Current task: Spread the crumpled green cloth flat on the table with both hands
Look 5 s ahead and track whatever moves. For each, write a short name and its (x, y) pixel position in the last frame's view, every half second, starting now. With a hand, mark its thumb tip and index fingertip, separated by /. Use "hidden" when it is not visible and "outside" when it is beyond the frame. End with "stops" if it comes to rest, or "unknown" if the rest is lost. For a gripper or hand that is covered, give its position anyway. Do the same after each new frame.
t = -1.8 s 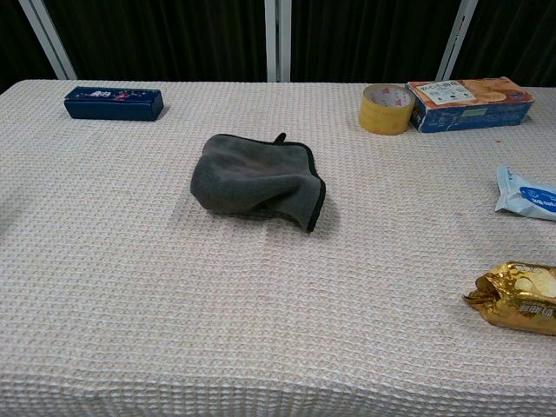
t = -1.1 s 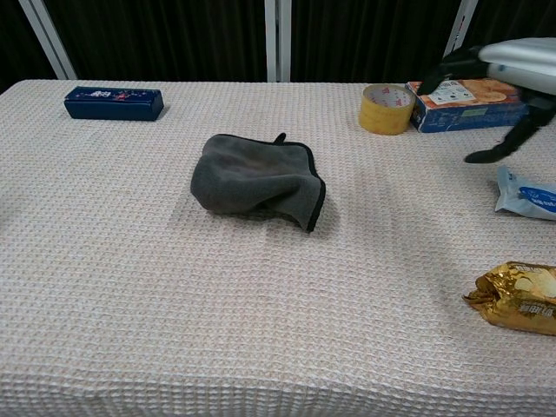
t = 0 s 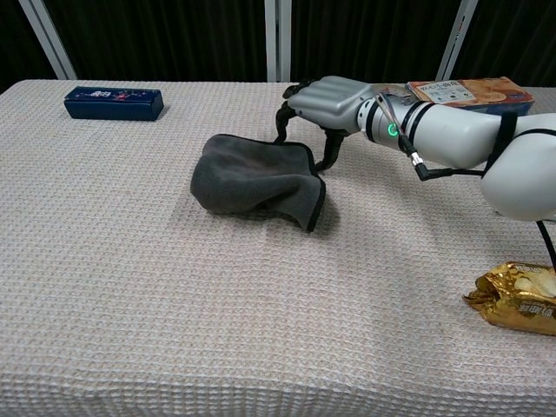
green and grey cloth: (257, 178) (258, 178) (259, 173) (260, 156) (250, 122) (237, 124) (239, 162) (240, 166) (240, 170) stops
right robot hand: (314, 169)/(281, 140) (308, 159)/(286, 141) (301, 137)/(285, 127) (286, 82)/(267, 70) (261, 29)/(234, 20) (240, 12)/(203, 5) (240, 34)/(193, 16) (243, 40)/(198, 26) (239, 44)/(198, 32) stops
left robot hand: outside outside outside outside outside (0, 146)/(16, 107) (50, 147)/(81, 109) (154, 153)/(186, 115) (212, 173)/(242, 132) (216, 183)/(247, 148) (217, 188)/(241, 166)

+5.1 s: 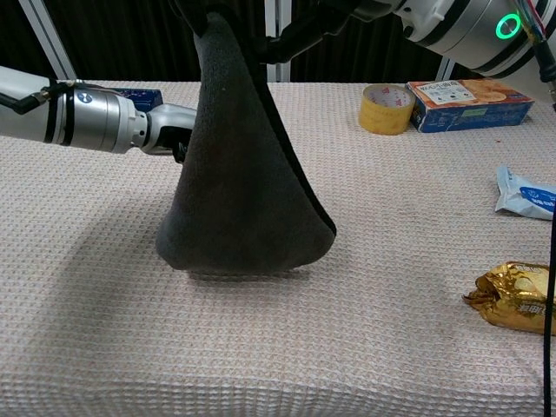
green and grey cloth: (241, 172) (250, 163) (247, 142) (230, 107) (206, 77) (203, 92) (195, 155) (183, 191) (181, 207) (182, 214) (182, 214)
right robot hand: (240, 45)/(201, 33) (259, 31)/(223, 17) (276, 6)/(245, 2) (282, 0)/(248, 0) (284, 0)/(249, 0) (288, 20)/(255, 20) (273, 120)/(249, 117) (271, 198)/(226, 191) (267, 214)/(166, 180) (278, 166)/(209, 130) (251, 209)/(198, 209)
left robot hand: (217, 189)/(239, 169) (210, 184)/(230, 167) (168, 124)/(177, 107) (118, 59)/(129, 39) (76, 8)/(89, 4) (74, 56)/(81, 37) (65, 137)/(71, 116) (50, 191)/(72, 163) (27, 216)/(58, 162) outside outside

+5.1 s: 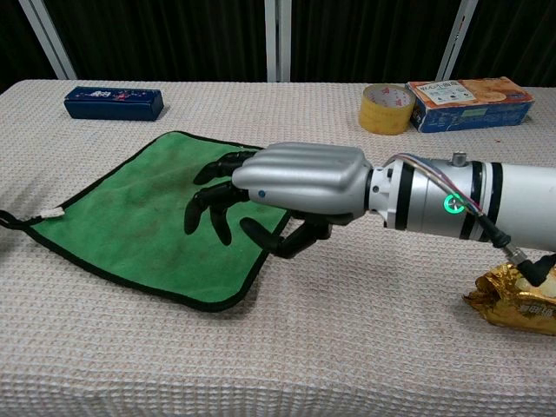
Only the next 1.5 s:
right robot hand: (243, 223)/(189, 231) (222, 298)/(165, 308) (289, 232)/(235, 225) (473, 116)/(443, 56)

